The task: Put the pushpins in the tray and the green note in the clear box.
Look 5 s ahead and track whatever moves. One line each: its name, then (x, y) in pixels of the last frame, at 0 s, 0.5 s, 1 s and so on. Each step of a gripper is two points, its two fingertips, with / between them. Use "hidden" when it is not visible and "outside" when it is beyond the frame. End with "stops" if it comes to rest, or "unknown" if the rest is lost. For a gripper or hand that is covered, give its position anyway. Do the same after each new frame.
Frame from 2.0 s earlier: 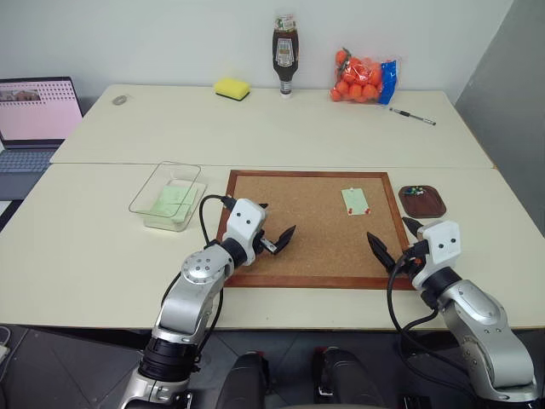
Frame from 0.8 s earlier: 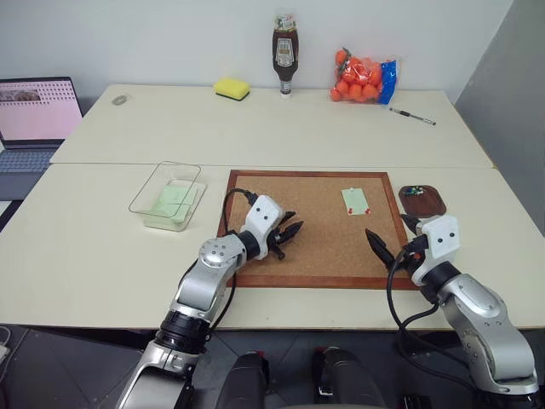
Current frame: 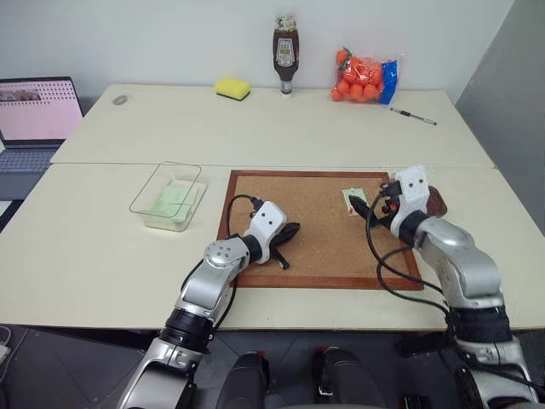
white pushpin: (352, 189) (352, 189) (352, 189) hidden hidden hidden hidden hidden hidden (425, 209) (425, 209)
right gripper: (348, 195)/(381, 184) (341, 192)/(360, 185) (347, 189)/(353, 187) (350, 181)/(354, 179) (353, 174)/(357, 172) (415, 192)/(417, 189) (421, 201)/(425, 198) (416, 199)/(425, 194) (387, 201)/(402, 196) (360, 210)/(376, 206) (364, 210)/(369, 208)

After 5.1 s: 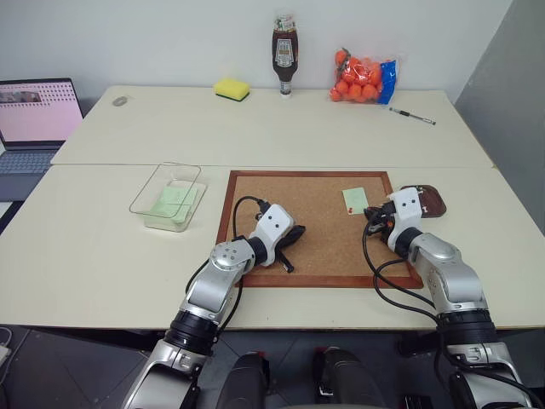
green note: (355, 201) (355, 200) (355, 200) (355, 200) (355, 200) (355, 200) (355, 200) (355, 200) (357, 191) (357, 182) (350, 187)
left gripper: (304, 226)/(306, 228) (304, 226)/(306, 228) (304, 226)/(306, 228) (305, 226)/(307, 228) (305, 226)/(306, 228) (304, 226)/(306, 228) (306, 226)/(307, 228) (305, 226)/(307, 228) (305, 225)/(307, 227) (305, 213)/(313, 216) (311, 192)/(324, 194)
right gripper: (364, 210)/(368, 209) (366, 194)/(370, 192) (418, 197)/(421, 194) (419, 200)/(424, 197) (407, 200)/(421, 194) (369, 201)/(387, 194) (345, 209)/(358, 203) (347, 207)/(351, 205) (348, 194)/(352, 192) (348, 184)/(352, 182) (341, 190)/(344, 187)

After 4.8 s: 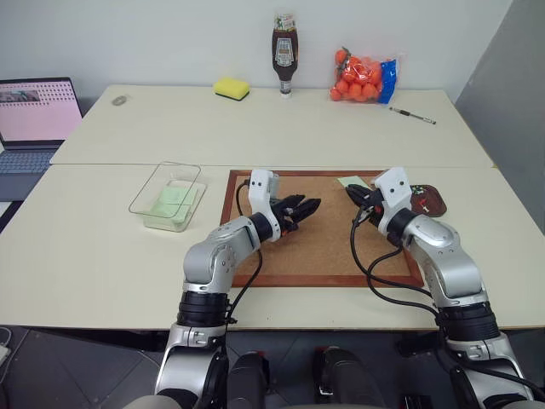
green note: (354, 185) (344, 189) (340, 193) (342, 193) (340, 199) (336, 207) (332, 213) (295, 195) (252, 176) (198, 174) (167, 181)
left gripper: (305, 196)/(321, 199) (320, 185)/(328, 185) (324, 184)/(330, 179) (329, 183)/(332, 181) (330, 187)/(332, 187) (329, 193)/(332, 193) (328, 196)/(330, 197) (288, 178)/(291, 179) (244, 159)/(246, 159) (188, 156)/(191, 156) (153, 162)/(157, 162)
right gripper: (346, 187)/(349, 185) (333, 195)/(336, 191) (329, 199)/(332, 196) (329, 198)/(331, 195) (352, 196)/(356, 193) (392, 194)/(396, 191) (421, 193)/(430, 190) (380, 199)/(392, 187) (335, 205)/(346, 185) (288, 208)/(298, 183) (266, 208)/(276, 183)

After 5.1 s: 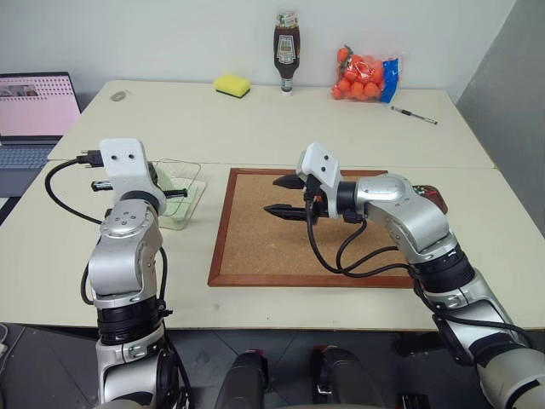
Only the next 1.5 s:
green note: (163, 181) (173, 193) hidden hidden
left gripper: (147, 163)/(152, 163) (130, 173)/(155, 170) (138, 173)/(177, 171) (152, 173)/(202, 170)

